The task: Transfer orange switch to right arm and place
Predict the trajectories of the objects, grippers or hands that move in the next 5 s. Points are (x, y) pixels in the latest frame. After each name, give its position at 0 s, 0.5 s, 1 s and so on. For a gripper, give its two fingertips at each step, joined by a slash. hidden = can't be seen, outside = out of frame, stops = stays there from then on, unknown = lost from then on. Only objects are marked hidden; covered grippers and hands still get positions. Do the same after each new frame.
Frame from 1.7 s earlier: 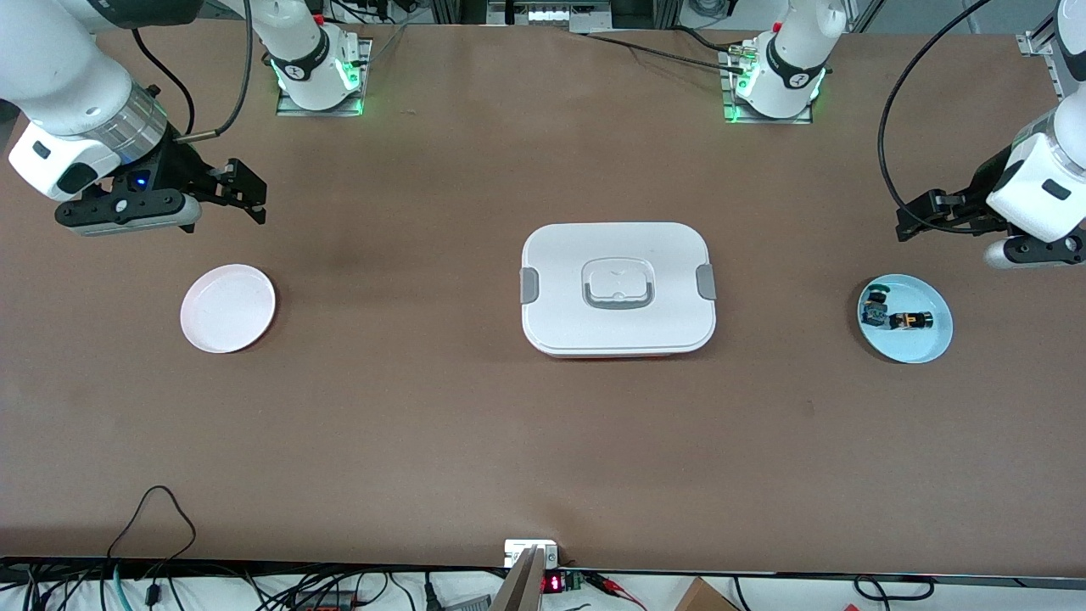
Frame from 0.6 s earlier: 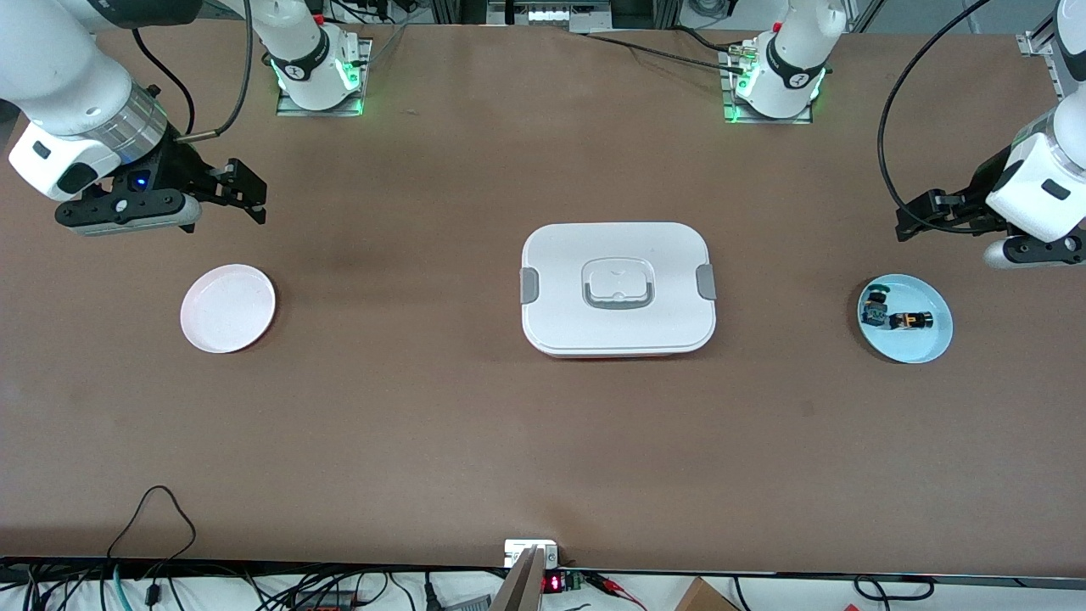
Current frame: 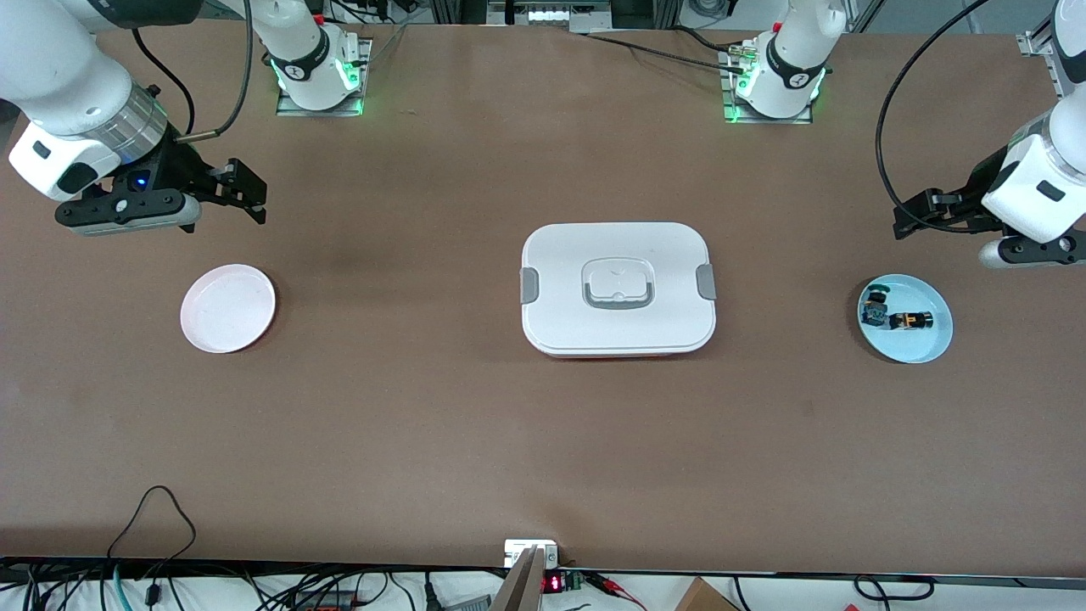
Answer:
orange and black switch: (911, 319) (911, 319) (911, 319) (911, 319) (911, 319) (911, 319) (911, 319) (912, 320) (914, 322) (917, 325) (933, 328)
robot's left gripper: (898, 233)/(965, 228) (911, 248)/(979, 244) (927, 305)/(990, 303) (954, 337)/(1014, 341) (935, 339)/(987, 343) (907, 327)/(956, 329) (899, 320)/(946, 321) (893, 320)/(939, 321) (891, 320)/(928, 321) (903, 331)/(938, 331) (920, 335)/(957, 337)
robot's right gripper: (194, 227)/(259, 219) (194, 227)/(259, 219) (192, 227)/(258, 219) (232, 249)/(292, 241) (225, 239)/(287, 228) (200, 218)/(263, 207) (188, 212)/(250, 201) (166, 194)/(231, 185) stops

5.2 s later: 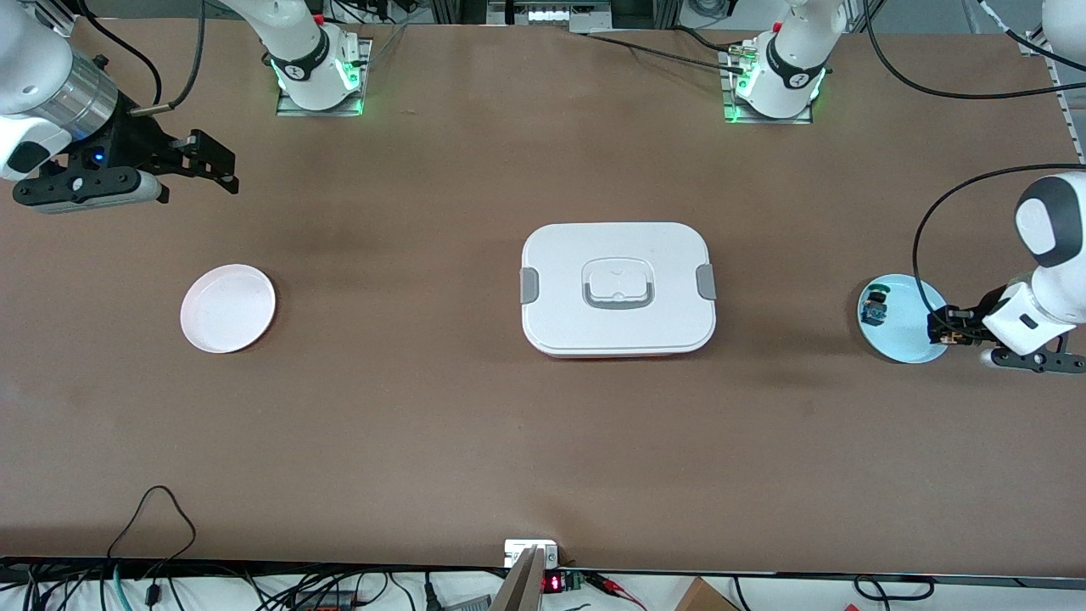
orange and black switch: (945, 329) (877, 296) (728, 239) (583, 186) (504, 183) (471, 195) (460, 201) (456, 201) (453, 198) (449, 199) (439, 208)
robot's left gripper: (930, 333)/(970, 336) (876, 295)/(916, 309) (714, 229)/(743, 258) (571, 162)/(585, 204) (489, 164)/(497, 214) (472, 177)/(474, 230) (456, 180)/(459, 232) (457, 182)/(459, 234) (452, 178)/(454, 229) stops
robot's right gripper: (169, 197)/(233, 188) (160, 206)/(224, 197) (223, 216)/(276, 199) (343, 231)/(367, 202) (390, 240)/(393, 214) (442, 227)/(427, 212) (471, 221)/(453, 210) (485, 216)/(474, 209) (497, 206)/(495, 204) stops

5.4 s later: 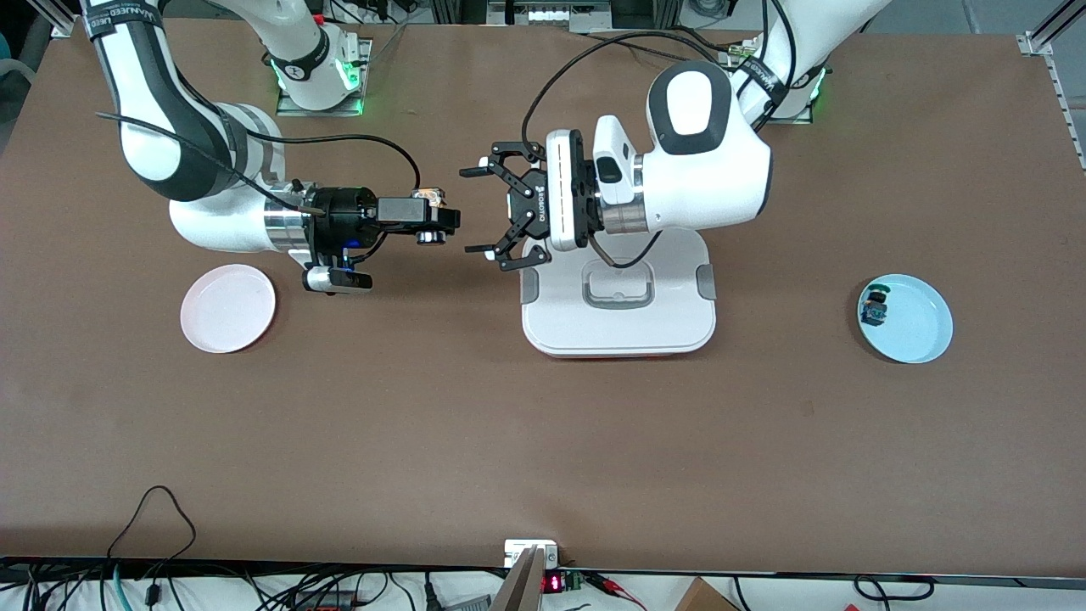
orange and black switch: (431, 216) (369, 226) (306, 237) (244, 248) (213, 273) (205, 300) (220, 312) (228, 314) stops
robot's left gripper: (463, 178)/(467, 247) (481, 183)/(485, 253) (525, 191)/(529, 255) (579, 204)/(599, 261) (702, 229)/(744, 273) (813, 243)/(879, 263) (872, 240)/(935, 229) (885, 242)/(947, 229) (888, 238)/(952, 230) (872, 229)/(937, 222) (861, 216)/(925, 210)
robot's right gripper: (473, 217)/(473, 217) (430, 232)/(430, 232) (341, 249)/(341, 249) (282, 253)/(282, 253) (234, 276)/(234, 276) (226, 305)/(226, 305) (236, 320)/(236, 320) (230, 321)/(248, 318) (203, 331)/(244, 323) (170, 317)/(218, 307) (154, 260)/(211, 248)

